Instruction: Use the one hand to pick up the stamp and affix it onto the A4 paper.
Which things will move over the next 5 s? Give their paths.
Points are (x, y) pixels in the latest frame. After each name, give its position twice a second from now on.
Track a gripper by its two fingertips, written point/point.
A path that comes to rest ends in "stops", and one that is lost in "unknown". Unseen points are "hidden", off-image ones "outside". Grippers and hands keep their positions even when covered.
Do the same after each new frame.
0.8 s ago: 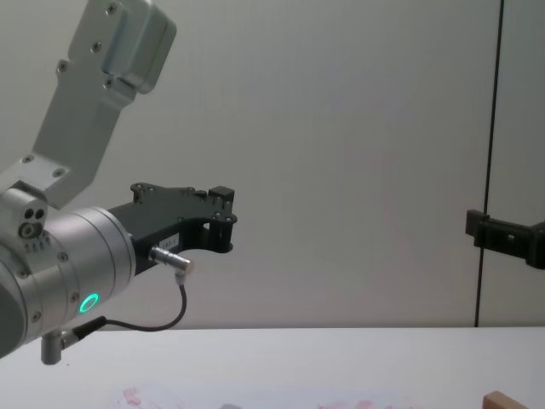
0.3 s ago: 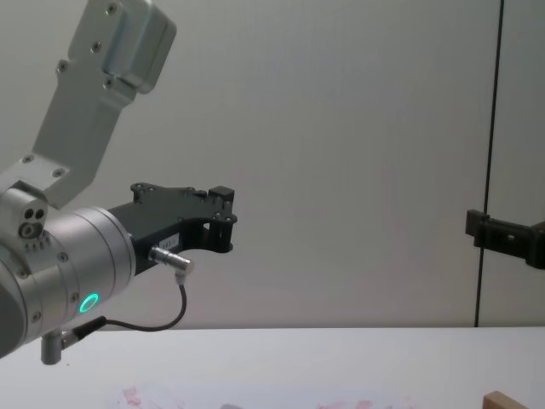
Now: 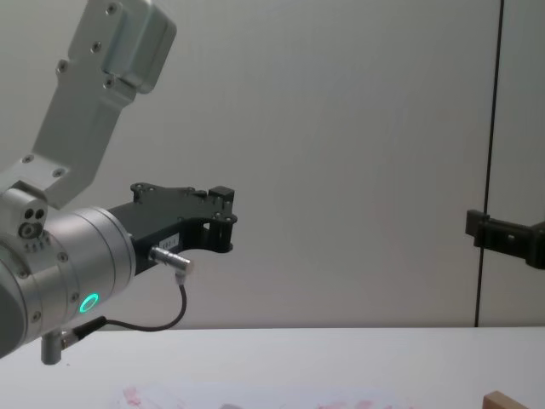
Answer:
wooden stamp: (507, 407) (507, 407) (507, 407) (507, 407) hidden hidden (507, 407) (508, 407) (507, 400) (507, 395) (505, 405)
right gripper: (471, 222)/(543, 215) (472, 223)/(543, 216) (506, 282)/(543, 271) (502, 359)/(543, 343) (487, 398)/(543, 379) (492, 404)/(541, 387) (499, 406)/(534, 393) (505, 402)/(528, 394) (505, 389)/(527, 381) (507, 382)/(528, 373) (503, 399)/(524, 389)

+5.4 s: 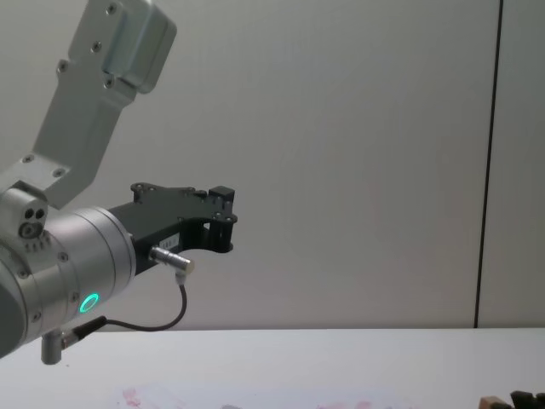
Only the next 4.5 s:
wooden stamp: (499, 407) (458, 361) (402, 348) (375, 398) (355, 407) (366, 401) (413, 382) (465, 377) (485, 390) (488, 401)
right gripper: (494, 407)/(515, 400) (456, 348)/(477, 337) (400, 333)/(420, 320) (372, 391)/(390, 379) (354, 407)/(371, 402) (363, 396)/(380, 387) (407, 370)/(426, 356) (460, 363)/(479, 350) (480, 379)/(499, 365) (474, 392)/(503, 371)

